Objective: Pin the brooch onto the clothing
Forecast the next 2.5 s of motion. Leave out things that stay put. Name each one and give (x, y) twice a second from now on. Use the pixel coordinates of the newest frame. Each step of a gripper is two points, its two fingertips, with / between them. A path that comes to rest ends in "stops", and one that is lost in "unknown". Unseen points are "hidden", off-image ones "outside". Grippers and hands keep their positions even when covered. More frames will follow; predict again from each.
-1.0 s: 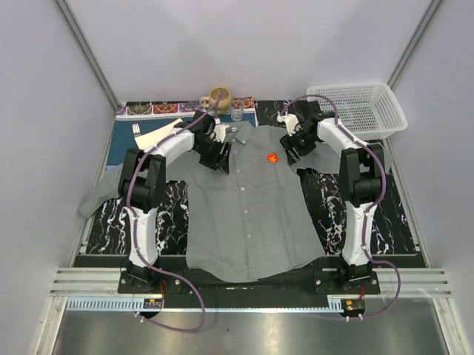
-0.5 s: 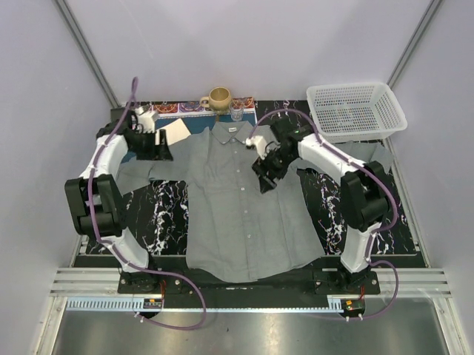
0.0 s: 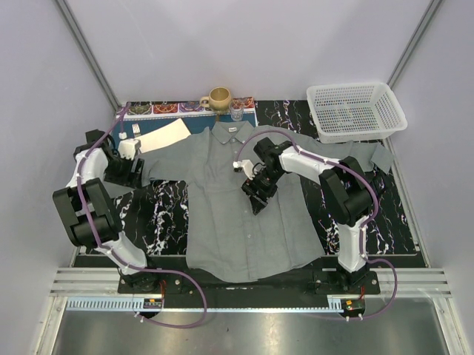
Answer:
robot's left gripper: (125, 184)/(141, 188) (113, 193)/(125, 201) (117, 212)/(117, 212) (101, 197)/(108, 201) (142, 178)/(158, 194) (143, 148)/(168, 153)
robot's right gripper: (255, 213)/(261, 204) (255, 215)/(261, 205) (254, 217)/(260, 208) (252, 217)/(258, 209) (246, 208)/(253, 199) (297, 147)/(314, 140)

